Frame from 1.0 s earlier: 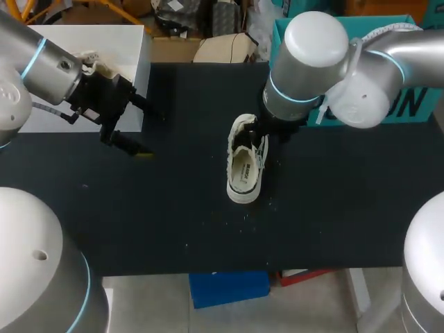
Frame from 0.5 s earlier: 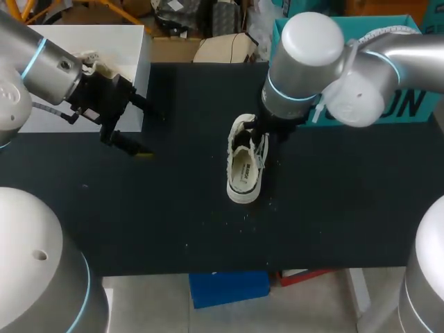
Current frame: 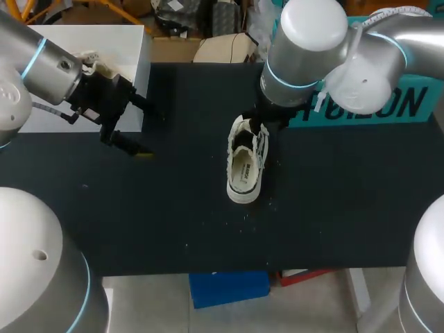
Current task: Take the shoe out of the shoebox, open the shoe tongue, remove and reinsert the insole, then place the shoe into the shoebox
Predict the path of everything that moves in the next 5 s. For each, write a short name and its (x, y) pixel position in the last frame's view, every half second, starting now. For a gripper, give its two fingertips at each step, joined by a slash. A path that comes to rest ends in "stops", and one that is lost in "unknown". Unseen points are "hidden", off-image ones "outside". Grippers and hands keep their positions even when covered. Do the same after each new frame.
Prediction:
black and white canvas sneaker: (246, 158) (246, 158) (246, 158) (246, 158) (246, 158) (252, 152) (268, 125) (287, 98) (308, 78) (348, 56) (362, 44)
robot's right gripper: (256, 132)/(273, 130) (249, 140)/(264, 139) (254, 149)/(267, 148) (253, 153)/(266, 152) (255, 157)/(267, 156) (259, 148)/(260, 148) (273, 113)/(273, 113) (303, 73)/(303, 73) (308, 66)/(308, 66) (344, 40)/(344, 40) (360, 30)/(360, 30)

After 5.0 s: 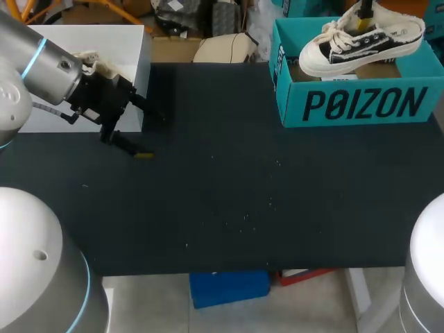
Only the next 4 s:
black and white canvas sneaker: (362, 44) (357, 43) (354, 53) (351, 63) (349, 70) (345, 82) (342, 88) stops
robot's right gripper: (360, 30)/(360, 30) (356, 30)/(356, 30) (354, 42)/(354, 42) (352, 55)/(352, 55) (348, 64)/(348, 64) (348, 73)/(348, 73) (350, 55)/(347, 49) (349, 29)/(348, 23) (342, 47)/(340, 42)

